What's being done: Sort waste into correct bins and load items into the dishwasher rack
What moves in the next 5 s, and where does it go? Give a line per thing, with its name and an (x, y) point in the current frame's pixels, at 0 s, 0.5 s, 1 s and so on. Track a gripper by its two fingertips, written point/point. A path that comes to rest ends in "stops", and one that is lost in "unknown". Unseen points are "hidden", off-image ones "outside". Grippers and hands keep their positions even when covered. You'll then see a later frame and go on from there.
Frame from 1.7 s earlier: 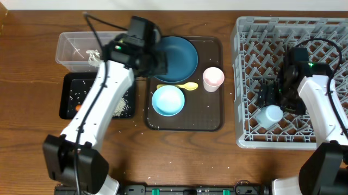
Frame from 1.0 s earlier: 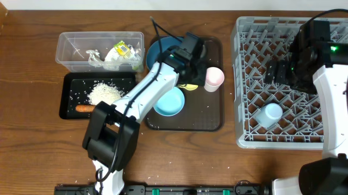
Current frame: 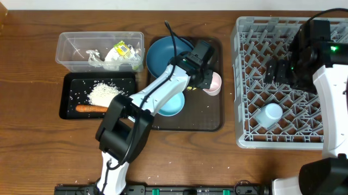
pink cup: (212, 83) (194, 55) (192, 49) (191, 48) (197, 47) (238, 51) (285, 86) (314, 109) (304, 111) (300, 112) (300, 112)
robot's left gripper: (203, 81)/(203, 81) (182, 52)/(182, 52) (186, 51)/(186, 50) (185, 50)/(186, 50) (185, 52)/(186, 49) (176, 49)/(179, 45) (151, 64)/(158, 61) (143, 66)/(150, 63) (141, 66)/(149, 63) (141, 67)/(149, 64) (134, 61)/(143, 58)
robot's right gripper: (266, 78)/(296, 84) (227, 44)/(246, 41) (190, 52)/(202, 40) (187, 55)/(195, 44) (188, 54)/(195, 44) (248, 54)/(262, 53) (300, 87)/(318, 95) (310, 104)/(327, 114) (298, 103)/(319, 116) (298, 83)/(321, 96) (238, 28)/(262, 30)

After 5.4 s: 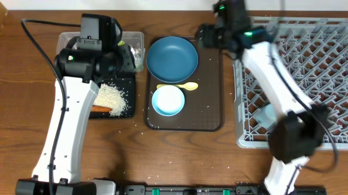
dark blue plate: (172, 59) (172, 59) (183, 54) (241, 34) (307, 31) (325, 41) (321, 45) (318, 43) (316, 40) stops
robot's left gripper: (120, 63)/(131, 60) (115, 66)/(127, 62) (114, 66)/(129, 62) (109, 68)/(134, 61) stops
robot's right gripper: (195, 38)/(215, 40) (196, 62)/(203, 63) (203, 60)/(203, 60) (271, 21)/(271, 21) outside outside outside (341, 29)/(346, 27) (307, 40)/(328, 25) (270, 30)/(298, 13) (192, 68)/(208, 63)

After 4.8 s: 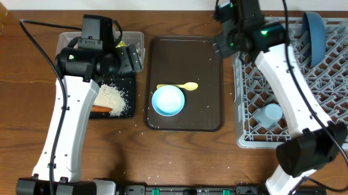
light blue bowl: (168, 101) (168, 101) (167, 102) (167, 101) (171, 99) (211, 67) (267, 26) (275, 31) (266, 43) (252, 50) (250, 51)
robot's right gripper: (207, 50)/(226, 40) (174, 95)/(185, 92) (178, 101)/(185, 100) (181, 100)/(185, 100) (183, 100)/(183, 100) (227, 59)/(227, 59) (293, 27)/(293, 27) (280, 31)/(280, 31) (266, 38)/(266, 38) (235, 46)/(248, 35) (197, 50)/(217, 40)

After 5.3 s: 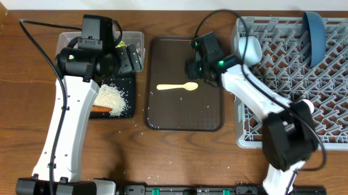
yellow spoon: (178, 87) (178, 87) (178, 87) (178, 87) (190, 80) (220, 83) (256, 91) (264, 92) (261, 92) (258, 91) (257, 91)
robot's right gripper: (186, 69)/(198, 68) (191, 85)/(199, 86) (196, 86)/(197, 87) (195, 85)/(195, 85) (206, 70)/(206, 70) (241, 58)/(241, 58) (287, 75)/(287, 75) (274, 85)/(274, 85) (253, 83)/(257, 83) (244, 69)/(262, 68) (248, 52)/(284, 50)

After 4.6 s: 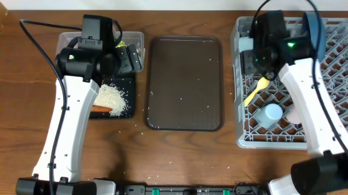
robot's left gripper: (107, 68)/(135, 60) (107, 68)/(135, 60) (107, 68)/(135, 60) (107, 68)/(135, 60) (107, 68)/(135, 60) (107, 68)/(135, 60) (107, 68)/(135, 60) (107, 68)/(135, 60) (97, 54)/(129, 54) (102, 96)/(131, 98) (101, 107)/(129, 109)
robot's right gripper: (244, 63)/(264, 62) (253, 53)/(291, 51) (301, 79)/(345, 86) (281, 65)/(320, 65) (261, 105)/(294, 104) (253, 112)/(284, 109) stops

